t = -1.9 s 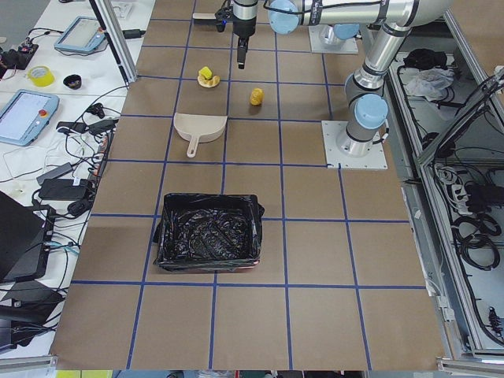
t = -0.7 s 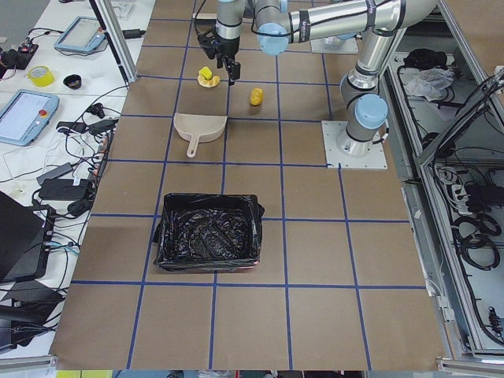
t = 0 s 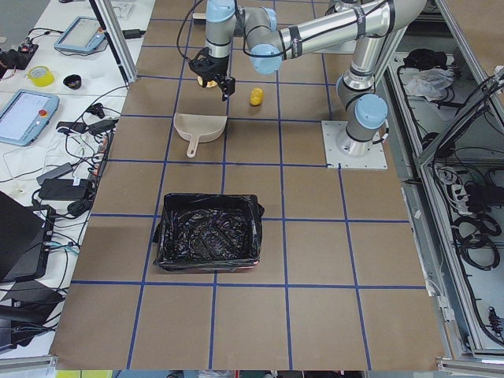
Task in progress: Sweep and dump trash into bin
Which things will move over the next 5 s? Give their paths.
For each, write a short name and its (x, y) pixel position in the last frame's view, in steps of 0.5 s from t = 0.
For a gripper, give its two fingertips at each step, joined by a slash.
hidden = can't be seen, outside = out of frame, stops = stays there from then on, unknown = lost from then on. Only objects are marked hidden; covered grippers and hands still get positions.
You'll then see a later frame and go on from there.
beige dustpan: (199, 130) (199, 130) (199, 130) (199, 130) (199, 130) (199, 130) (199, 130) (190, 119) (188, 111) (194, 106) (199, 101)
robot's left gripper: (223, 101)/(205, 89) (215, 116)/(192, 113) (203, 128)/(179, 129) (202, 136)/(180, 138) (206, 148)/(186, 149) (204, 152)/(185, 153) (198, 152)/(190, 152) (193, 145)/(185, 146) (186, 128)/(178, 128) (194, 119)/(186, 120) (203, 117)/(195, 118)
robot's right gripper: outside outside outside outside (223, 4)/outside (226, 11)/(226, 1) (232, 17)/(233, 7) (232, 18)/(234, 8) (232, 22)/(234, 12) (232, 22)/(233, 15) (230, 20)/(231, 16)

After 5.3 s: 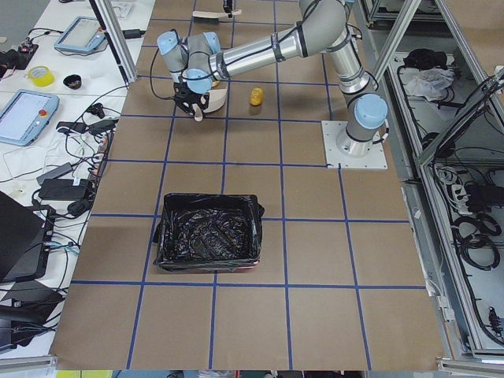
beige dustpan: (202, 98) (202, 98) (201, 97) (201, 96) (201, 97) (202, 96) (204, 94) (206, 92) (207, 90) stops
beige hand brush: (213, 16) (210, 17) (207, 19) (203, 20) (210, 41) hidden hidden hidden hidden hidden hidden
robot's left gripper: (204, 118)/(197, 120) (204, 117)/(197, 118) (203, 116)/(196, 117) (202, 115)/(195, 116) (202, 115)/(195, 117) (206, 117)/(199, 119) (207, 113)/(200, 114) (206, 109)/(199, 110) (205, 107)/(198, 108) stops
robot's right gripper: (230, 19)/(230, 16) (229, 17)/(230, 14) (225, 18)/(225, 15) (220, 32)/(221, 28) (226, 47)/(226, 44) (232, 60)/(232, 57) (237, 67)/(237, 64) (241, 75)/(242, 72) (241, 84)/(242, 81) (239, 77)/(239, 74) (240, 63)/(241, 59)

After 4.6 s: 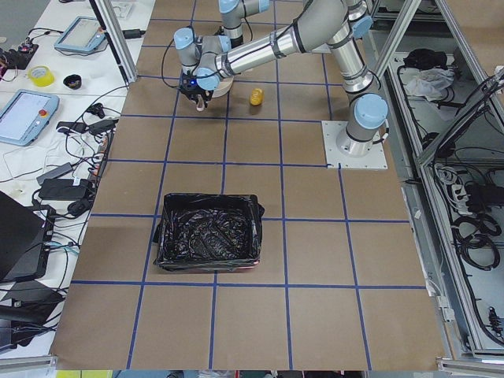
beige dustpan: (209, 87) (208, 85) (208, 85) (207, 84) (213, 88) (227, 100) (239, 112) (242, 120) (245, 123) (248, 121) (249, 115)
beige hand brush: hidden (226, 51) (232, 48) (242, 43) (251, 43) (257, 49) (262, 60) (267, 70) (271, 77) (273, 81) (274, 85)
yellow-green sponge: hidden hidden hidden hidden (213, 80) (224, 90) (235, 99) hidden hidden hidden hidden
robot's left gripper: (206, 108)/(199, 107) (204, 106)/(197, 106) (202, 107)/(195, 106) (200, 108)/(193, 107) (205, 110)/(198, 109) (226, 127)/(218, 127) (241, 137)/(234, 138) (247, 145)/(239, 146) (254, 148)/(246, 150) (258, 143)/(251, 145) (261, 137)/(254, 139)
robot's right gripper: (239, 75)/(239, 72) (241, 61)/(242, 58) (254, 47)/(255, 44) (263, 45)/(264, 41) (270, 50)/(271, 46) (278, 60)/(278, 56) (285, 71)/(285, 67) (288, 79)/(289, 75) (291, 84)/(291, 80) (291, 84)/(291, 81) (291, 88)/(292, 85)

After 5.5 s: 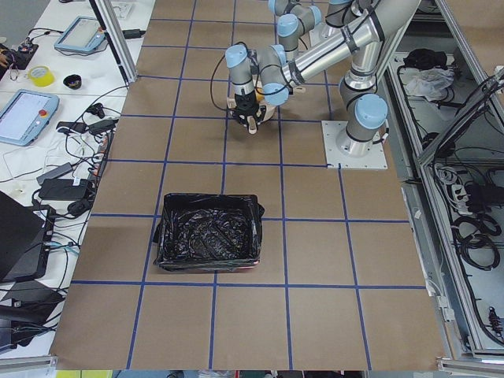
beige dustpan: (250, 109) (251, 106) (248, 104) (240, 105) (231, 106) (226, 112) (226, 128) (227, 147) (215, 166) (203, 185) (199, 204)
beige hand brush: (276, 88) (274, 91) (269, 86) (259, 68) (248, 50) (238, 38) (226, 22) (216, 6) (215, 10) (214, 14) (214, 16)
yellow-green sponge: hidden hidden hidden hidden (229, 97) (225, 103) (226, 119) (227, 137) (212, 155) (196, 174) (191, 192)
curved bread piece: hidden hidden hidden hidden (228, 105) (224, 111) (224, 128) (224, 149) (210, 168) (196, 187) (191, 206)
yellow-orange potato-shaped lump: (257, 96) (257, 98) (255, 100) (248, 101) (241, 103) (236, 110) (238, 126) (241, 146) (228, 165) (214, 184) (211, 202)
robot's left gripper: (257, 130)/(250, 132) (255, 127)/(248, 128) (254, 125)/(247, 125) (252, 129)/(245, 129) (232, 128)/(224, 128) (221, 140)/(213, 139) (221, 161)/(212, 160) (220, 180)/(212, 178) (207, 197)/(198, 195) (192, 219)/(182, 218) (186, 240)/(175, 239)
robot's right gripper: (291, 95)/(292, 91) (287, 100)/(288, 97) (285, 97)/(287, 94) (281, 82)/(282, 78) (271, 57)/(271, 54) (253, 38)/(254, 35) (244, 16)/(244, 13) (231, 11)/(231, 8) (225, 15)/(225, 12) (228, 17)/(228, 14) (232, 19)/(232, 17)

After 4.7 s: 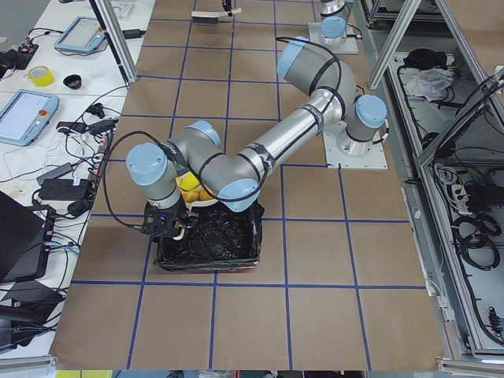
beige dustpan: (198, 194) (200, 211) (201, 229) (197, 242) (191, 249) (185, 247) (179, 244) (176, 216) (173, 185) (170, 154) (177, 147)
yellow-green sponge: (189, 182) (192, 199) (195, 217) (191, 230) (190, 235) (193, 230) (197, 225) stops
curved bread piece: (190, 195) (192, 213) (193, 232) (188, 244) (187, 245) (195, 229) (204, 213) stops
yellow-orange potato-shaped lump: (209, 192) (212, 209) (216, 226) (218, 231) (222, 231) (228, 227) (234, 223) stops
robot's left gripper: (188, 229)/(178, 228) (187, 247)/(176, 246) (189, 266)/(178, 265) (182, 286)/(169, 284) (166, 287)/(153, 284) (156, 269)/(143, 266) (154, 265)/(141, 261) (155, 247)/(142, 244) (151, 205)/(138, 203) (160, 180)/(149, 180) (170, 170)/(161, 171)
robot's right gripper: (230, 18)/(230, 15) (232, 19)/(233, 17) (233, 18)/(233, 15) (235, 19)/(235, 17) (236, 20)/(236, 18) (235, 21)/(235, 16) (232, 18)/(232, 10) (226, 6)/outside outside outside outside

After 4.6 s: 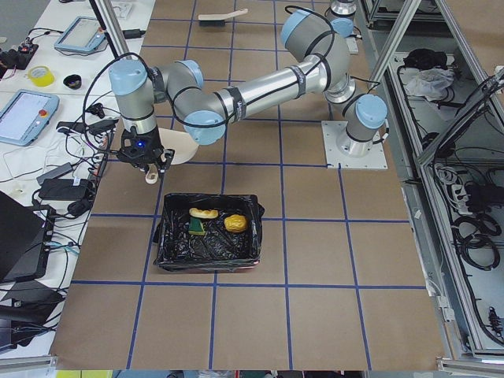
beige dustpan: (169, 150) (179, 147) (187, 144) (188, 139) (190, 135) (195, 131) (198, 129) stops
robot's left gripper: (161, 178)/(150, 177) (172, 170)/(163, 171) (183, 170)/(175, 171) (182, 163)/(174, 164) (187, 158)/(179, 159) (194, 156)/(186, 157) (197, 150)/(190, 150) (198, 150)/(190, 151) (198, 150)/(190, 150) (199, 148)/(184, 149) (192, 145)/(168, 144)

